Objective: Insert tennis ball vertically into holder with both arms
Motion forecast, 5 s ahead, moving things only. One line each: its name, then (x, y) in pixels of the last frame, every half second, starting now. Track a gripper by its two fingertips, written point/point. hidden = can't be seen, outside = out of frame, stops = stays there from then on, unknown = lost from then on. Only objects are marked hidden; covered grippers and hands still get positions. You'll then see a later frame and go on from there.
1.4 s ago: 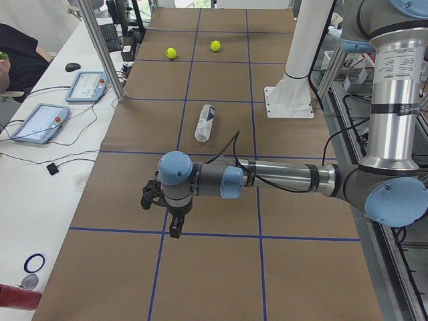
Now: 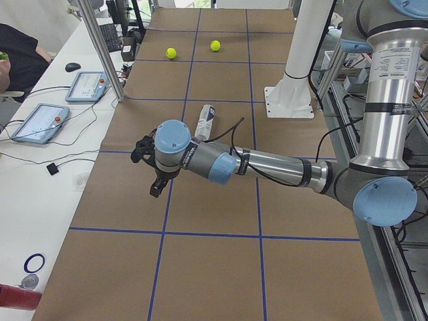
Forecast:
robot's left gripper: (159, 191)/(172, 171) (153, 155)/(169, 140) (156, 119)/(172, 110) (172, 102)/(189, 98) (184, 96)/(201, 94) (192, 95)/(208, 94) (197, 93)/(213, 93) (199, 95)/(215, 95) (201, 96)/(216, 98) (204, 100)/(219, 102) (204, 103)/(219, 104)

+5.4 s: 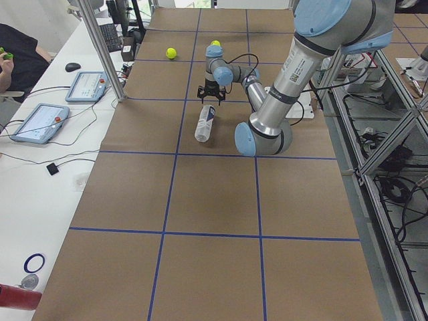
clear tennis ball can: (205, 123) (205, 123) (205, 123) (205, 122) (204, 117) (204, 102) (204, 87) (202, 76) (195, 75) (193, 76) (194, 80)
robot's left gripper: (203, 104)/(219, 105) (203, 106)/(218, 108) (202, 109)/(216, 111) (201, 110)/(216, 111) (201, 109)/(214, 111) (198, 94)/(211, 97) (196, 71)/(208, 71) (191, 54)/(203, 51) (187, 55)/(199, 51) (182, 63)/(194, 58) (184, 70)/(195, 64)

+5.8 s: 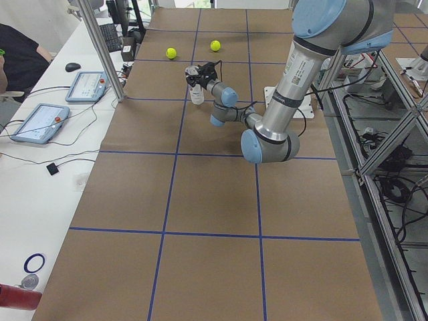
robot's left gripper: (187, 73)/(197, 67) (186, 75)/(197, 69) (186, 78)/(196, 71) (185, 77)/(196, 71) (184, 78)/(197, 70) (184, 77)/(197, 70) (184, 73)/(198, 65) (187, 78)/(202, 71) (190, 98)/(204, 91) (194, 106)/(207, 99) (196, 106)/(210, 99)

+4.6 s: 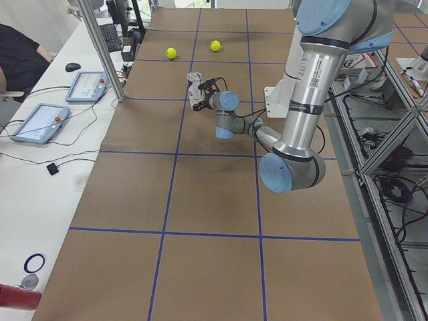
yellow tennis ball: (215, 45) (215, 45) (215, 45) (215, 45) (215, 45) (215, 46) (215, 46) (215, 46) (213, 44) (207, 40) (201, 36)
robot's right gripper: (209, 4)/outside (208, 11)/(208, 6) (212, 26)/(212, 22) (216, 37)/(215, 32) (217, 43)/(216, 37) (218, 47)/(216, 40) (217, 50)/(215, 44) (217, 51)/(215, 44) (215, 50)/(213, 45) (206, 42)/(204, 39) (199, 39)/(198, 35)

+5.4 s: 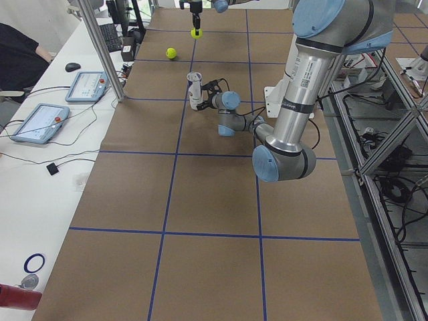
yellow tennis ball: (197, 33) (196, 32) (195, 31) (195, 31) (195, 31) (195, 31) (195, 31) (194, 33) (193, 37) (191, 42) (190, 47)
robot's left gripper: (199, 106)/(212, 99) (195, 102)/(208, 96) (195, 101)/(207, 95) (191, 101)/(204, 95) stops
robot's right gripper: (198, 37)/(196, 34) (196, 36)/(195, 33) (196, 35)/(195, 33) (196, 35)/(195, 33) (196, 35)/(195, 33) (196, 35)/(195, 33) (196, 35)/(195, 32) (195, 34)/(193, 32) (192, 34)/(191, 32) (190, 42)/(190, 40) (189, 49)/(189, 48)

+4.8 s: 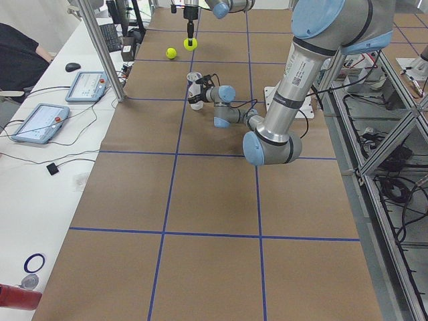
yellow tennis ball: (191, 44) (190, 52) (190, 59) (192, 64) (193, 69) (194, 73) (195, 78) (195, 93) (196, 103) stops
robot's right gripper: (190, 47)/(190, 45) (188, 53)/(188, 51) (189, 64)/(189, 62) (191, 71)/(191, 68) (192, 74)/(193, 70) (193, 75)/(193, 71) (193, 74)/(193, 70) (193, 73)/(193, 68) (193, 72)/(193, 67) (193, 71)/(194, 66) (184, 56)/(185, 49)

